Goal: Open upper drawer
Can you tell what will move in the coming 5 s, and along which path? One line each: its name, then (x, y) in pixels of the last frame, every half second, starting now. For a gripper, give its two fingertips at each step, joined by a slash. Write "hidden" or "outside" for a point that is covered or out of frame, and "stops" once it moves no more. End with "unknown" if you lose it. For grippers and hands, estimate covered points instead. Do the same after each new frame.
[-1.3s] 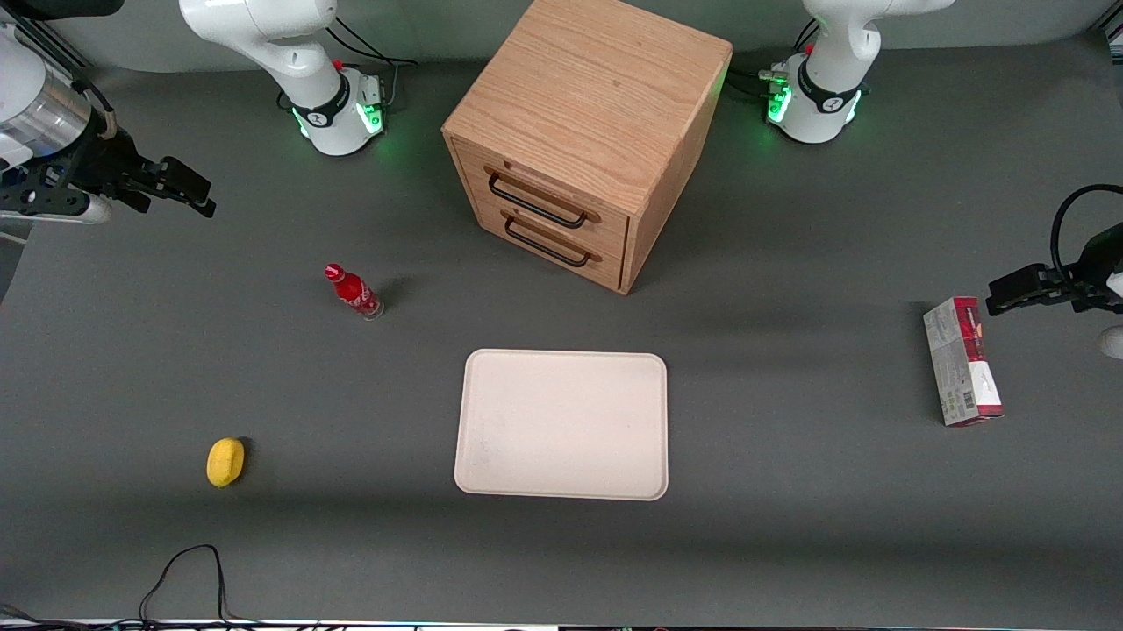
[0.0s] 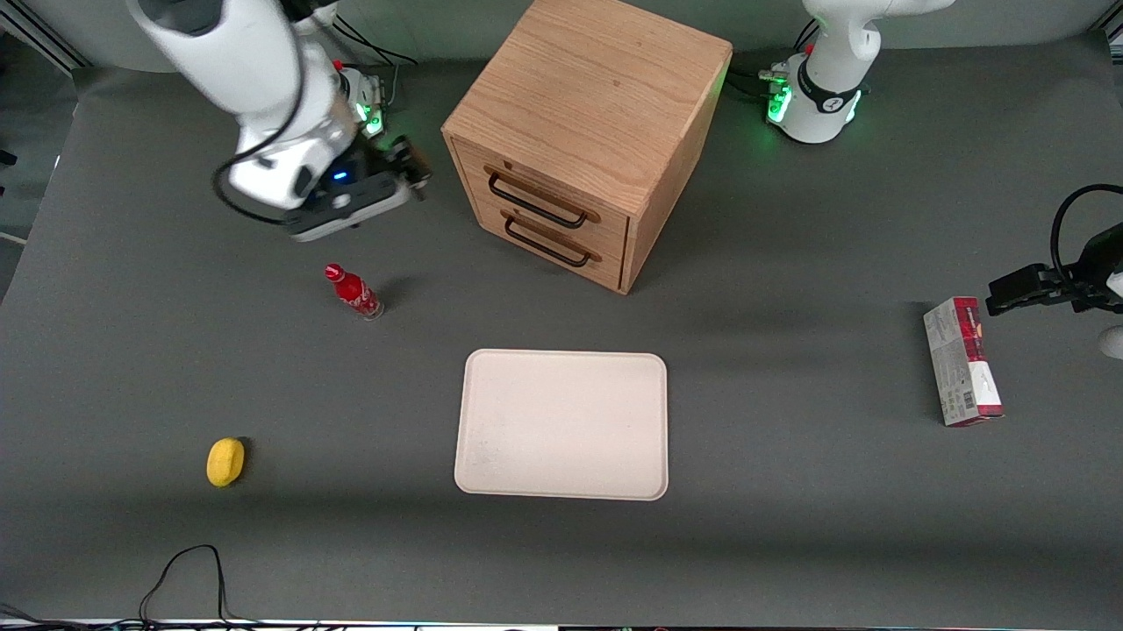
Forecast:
wooden upper drawer with black handle: (574, 144) (574, 144) (574, 144) (574, 144) (574, 144) (548, 186) (516, 237) (498, 266) stops
gripper: (351, 211)/(414, 188) (457, 184)/(496, 135) (487, 215)/(516, 164) (508, 239)/(535, 193) (506, 243)/(532, 198) (472, 285)/(501, 239) (405, 360)/(437, 314) (382, 381)/(416, 335) (308, 387)/(357, 339) (190, 277)/(260, 260) (165, 203)/(232, 202)

